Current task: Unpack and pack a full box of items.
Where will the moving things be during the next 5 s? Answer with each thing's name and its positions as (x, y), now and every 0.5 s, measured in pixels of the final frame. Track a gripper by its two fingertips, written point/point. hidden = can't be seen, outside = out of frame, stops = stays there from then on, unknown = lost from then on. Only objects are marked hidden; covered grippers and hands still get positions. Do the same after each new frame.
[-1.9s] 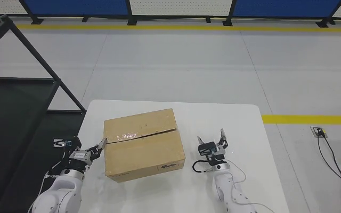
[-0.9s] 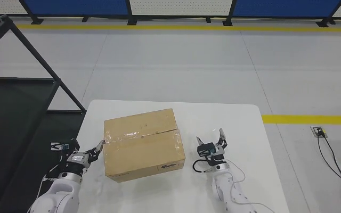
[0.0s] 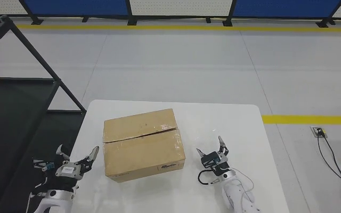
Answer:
robot's left gripper: (62, 146)/(99, 148) (77, 136)/(112, 140) (73, 138)/(108, 141) (71, 139)/(106, 142) (70, 143)/(104, 145) (68, 149)/(102, 152) (66, 156)/(99, 158) (67, 158)/(100, 161) (67, 160)/(99, 163) (65, 162)/(97, 164) (65, 163)/(97, 165)
robot's right gripper: (195, 151)/(220, 136) (187, 151)/(211, 135) (184, 141)/(208, 126) (188, 131)/(216, 122) (189, 124)/(220, 120) (187, 122)/(222, 120) (181, 124)/(219, 122) (182, 124)/(219, 123) (172, 118)/(211, 116) (162, 113)/(196, 109) (151, 115)/(178, 110)

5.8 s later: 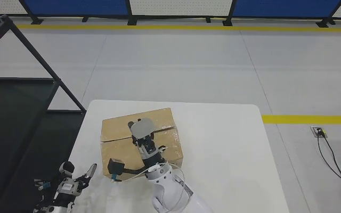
robot's left gripper: (66, 163)/(97, 165) (64, 163)/(95, 165) (61, 166)/(91, 167) (59, 168)/(88, 169) (53, 175)/(83, 173) (43, 183)/(73, 178) (45, 185)/(75, 180) (47, 185)/(77, 181) (46, 183)/(79, 181) (38, 179)/(75, 176) (45, 173)/(88, 169)
robot's right gripper: (130, 124)/(140, 122) (116, 129)/(114, 126) (112, 132)/(105, 131) (105, 134)/(92, 133) (104, 131)/(92, 131) (103, 133)/(82, 133) (99, 137)/(72, 140) (92, 136)/(68, 140) (97, 120)/(108, 122) (98, 118)/(126, 112) (110, 115)/(156, 105)

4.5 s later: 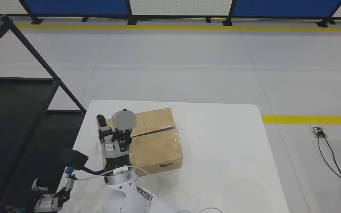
robot's left gripper: (38, 179)/(75, 176) (45, 173)/(88, 169) (38, 165)/(84, 160) (49, 157)/(80, 160) (61, 155)/(84, 158) (82, 157)/(70, 139) (81, 153)/(67, 135) (78, 150)/(62, 134) (78, 150)/(63, 134) (75, 151)/(59, 136) (73, 153)/(57, 137)
robot's right gripper: (98, 118)/(126, 112) (110, 115)/(156, 105) (122, 108)/(171, 101) (135, 107)/(182, 104) (136, 106)/(182, 103) (128, 127)/(167, 114) (128, 126)/(158, 122) (151, 119)/(152, 119) (160, 130)/(160, 130) (160, 128)/(160, 128) (149, 132)/(149, 132)

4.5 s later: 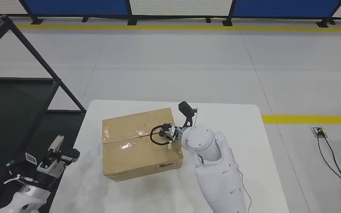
robot's left gripper: (75, 151)/(59, 136) (73, 153)/(57, 137) (76, 154)/(58, 139) (72, 155)/(53, 140) (86, 150)/(66, 134) (96, 146)/(79, 128) (100, 150)/(83, 132) (90, 150)/(71, 132) (81, 150)/(57, 135) (79, 150)/(55, 134) (79, 145)/(54, 129)
robot's right gripper: (160, 128)/(160, 128) (149, 132)/(149, 132) (134, 134)/(134, 134) (129, 135)/(129, 135) (116, 138)/(116, 139) (113, 137)/(113, 137) (116, 137)/(116, 137) (114, 140)/(115, 140) (105, 142)/(105, 142) (101, 142)/(101, 142) (107, 139)/(107, 139)

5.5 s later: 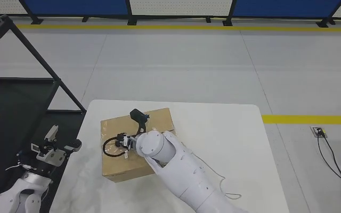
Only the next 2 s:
robot's left gripper: (79, 142)/(54, 125) (77, 141)/(51, 125) (73, 141)/(46, 124) (70, 140)/(43, 123) (69, 140)/(41, 123)
robot's right gripper: (116, 138)/(116, 138) (143, 133)/(143, 133) (159, 128)/(159, 128) (173, 122)/(173, 122) (168, 123)/(168, 124)

